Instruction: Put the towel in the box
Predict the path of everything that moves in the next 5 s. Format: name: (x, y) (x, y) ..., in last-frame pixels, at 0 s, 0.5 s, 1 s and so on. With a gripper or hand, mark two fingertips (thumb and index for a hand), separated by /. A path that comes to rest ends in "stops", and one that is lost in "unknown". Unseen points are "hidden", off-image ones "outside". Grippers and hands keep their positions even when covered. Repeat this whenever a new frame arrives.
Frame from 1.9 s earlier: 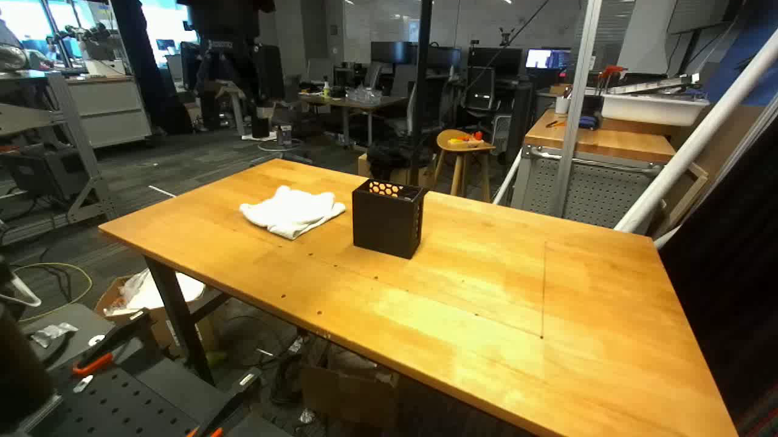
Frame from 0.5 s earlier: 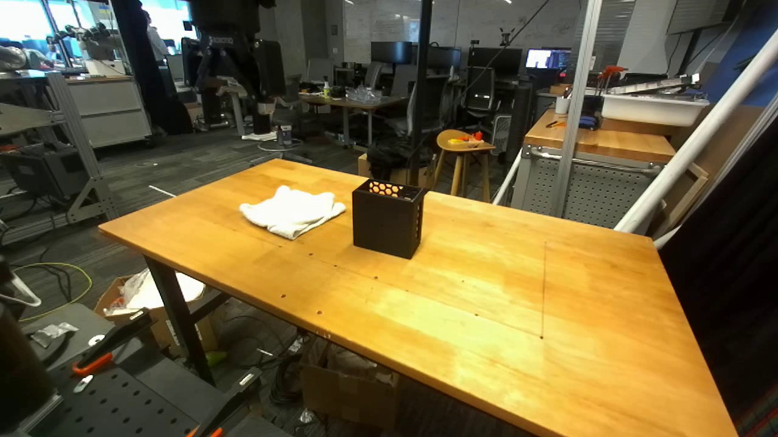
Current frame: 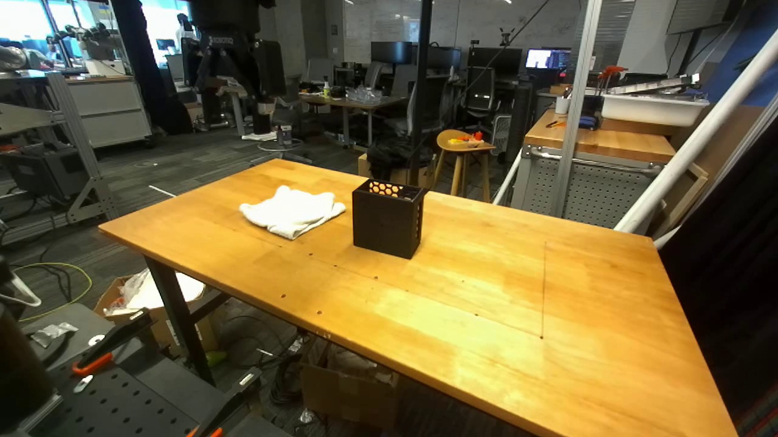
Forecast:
human hand: outside outside outside outside outside (15, 191)/(45, 182) (18, 215)/(49, 205) (22, 239)/(52, 228) outside outside outside
gripper: (262, 133)/(217, 125) (262, 133)/(217, 125) (252, 131)/(206, 126) (236, 112)/(189, 113) (243, 96)/(200, 98) (268, 111)/(228, 114) (296, 139)/(260, 145) (310, 177)/(277, 183) (323, 212)/(292, 219) (315, 222)/(291, 227) (299, 225)/(293, 226)

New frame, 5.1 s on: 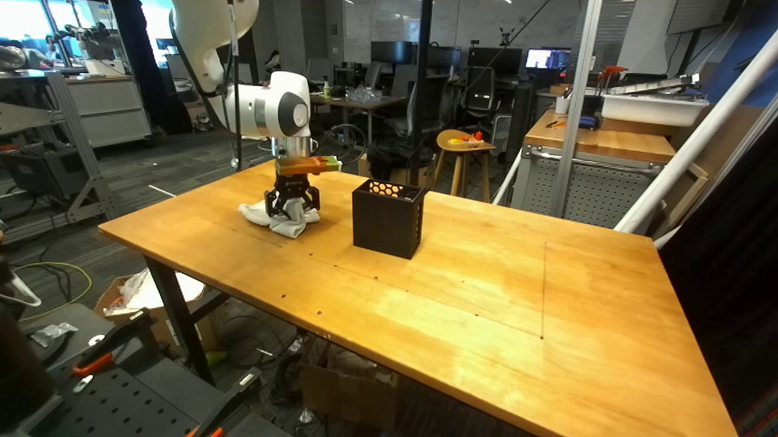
white towel: (282, 216) (282, 199) (305, 165) (348, 130) (373, 131) (385, 152) (383, 174) (385, 185) stops
human hand: outside outside (1, 172)/(12, 171) (2, 162)/(21, 162) (4, 192)/(26, 192) (2, 220)/(23, 219) (2, 248)/(24, 246) (0, 265)/(9, 264) outside (0, 206)/(15, 205) outside
gripper: (297, 223)/(293, 224) (289, 196)/(289, 196) (299, 157)/(299, 157) (349, 125)/(349, 125) (374, 129)/(374, 129) (386, 150)/(386, 150) (384, 175)/(384, 175) (387, 195)/(387, 195) (384, 203)/(384, 203) (389, 201)/(383, 199) (406, 164)/(377, 160)

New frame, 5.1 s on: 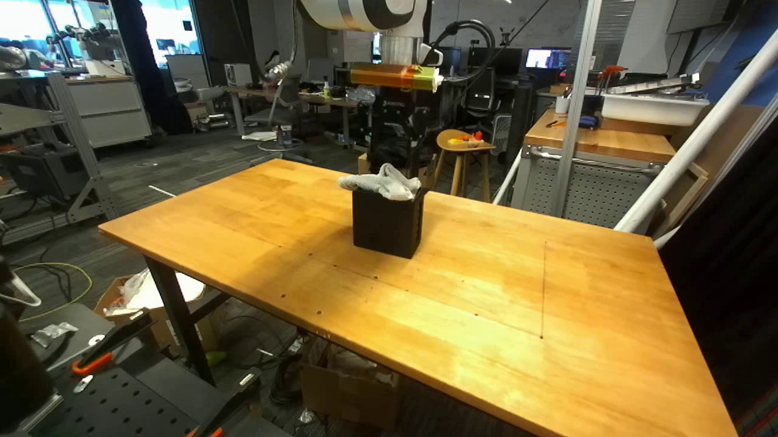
human hand: outside outside (0, 206)/(7, 205) (3, 243)/(26, 243) outside outside outside outside (0, 178)/(11, 177) (15, 189)/(48, 188) (27, 202)/(64, 202)
gripper: (408, 158)/(376, 155) (408, 142)/(377, 141) (397, 150)/(390, 150) (390, 165)/(390, 165) (384, 193)/(384, 193) (376, 226)/(376, 226) (376, 226)/(376, 226) (376, 191)/(375, 191) (364, 153)/(363, 153) (346, 140)/(346, 140) (346, 146)/(345, 146)

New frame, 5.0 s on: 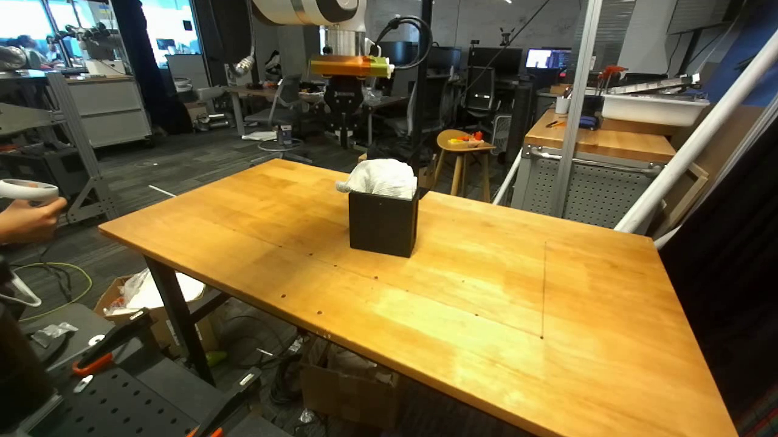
human hand: (27, 202)/(64, 202) (34, 211)/(76, 209) (36, 210)/(81, 207) (31, 218)/(78, 216) (21, 227)/(71, 224) (15, 233)/(66, 228) (12, 238)/(62, 235) (11, 242)/(61, 239) (9, 245)/(57, 242) (6, 238)/(49, 236) (4, 222)/(38, 219)
gripper: (346, 146)/(345, 146) (359, 154)/(358, 154) (382, 152)/(380, 152) (397, 155)/(375, 156) (412, 159)/(375, 160) (412, 163)/(375, 164) (410, 168)/(373, 169) (409, 174)/(372, 174) (408, 176)/(372, 176) (398, 183)/(379, 183) (390, 181)/(388, 181)

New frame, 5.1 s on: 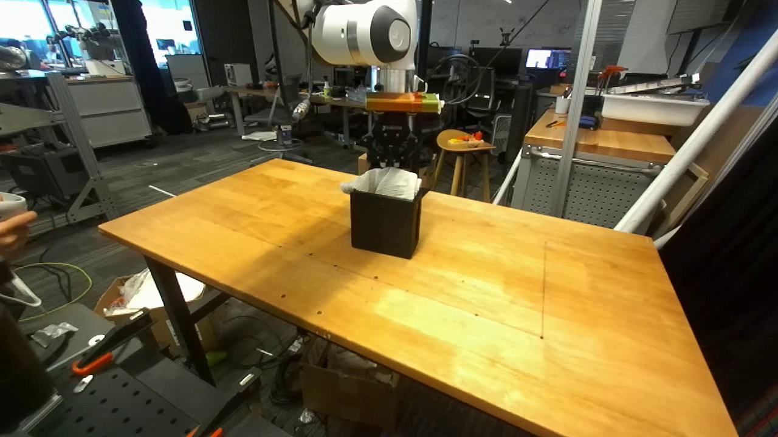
white towel: (384, 191) (391, 185) (384, 187) (377, 190) (370, 193) (365, 198) (362, 201) (357, 202) (348, 204) (342, 205) (342, 205)
black perforated box: (385, 220) (387, 219) (382, 220) (378, 221) (373, 222) (370, 224) (367, 225) (363, 226) (354, 228) (348, 230) (348, 230)
gripper: (392, 178)/(389, 178) (403, 169)/(401, 169) (400, 173)/(397, 173) (377, 180)/(374, 180) (374, 188)/(372, 188) (370, 198)/(368, 197) (364, 214)/(361, 213) (361, 214)/(358, 214) (349, 216)/(346, 215) (344, 211)/(341, 210) (358, 178)/(329, 175)

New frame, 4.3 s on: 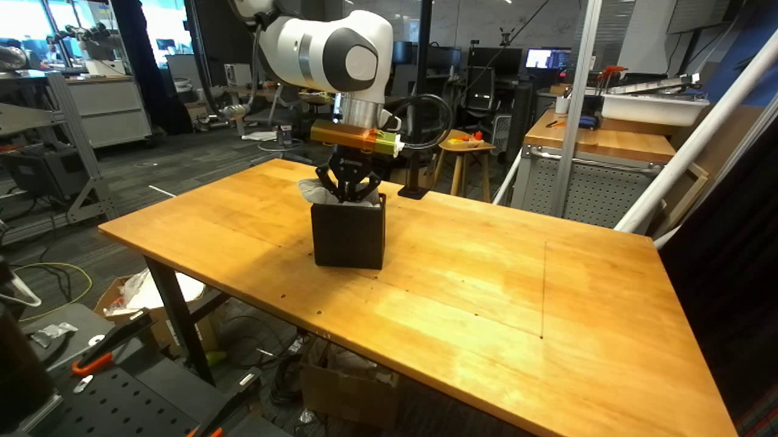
gripper: (345, 216)/(342, 216) (352, 193)/(335, 191) (357, 169)/(323, 166) (336, 171)/(329, 171) (332, 174)/(331, 174) (340, 188)/(339, 188) (347, 204)/(346, 204) (351, 217)/(351, 217) (350, 222)/(350, 222) (351, 222)/(351, 222) (359, 196)/(359, 196)

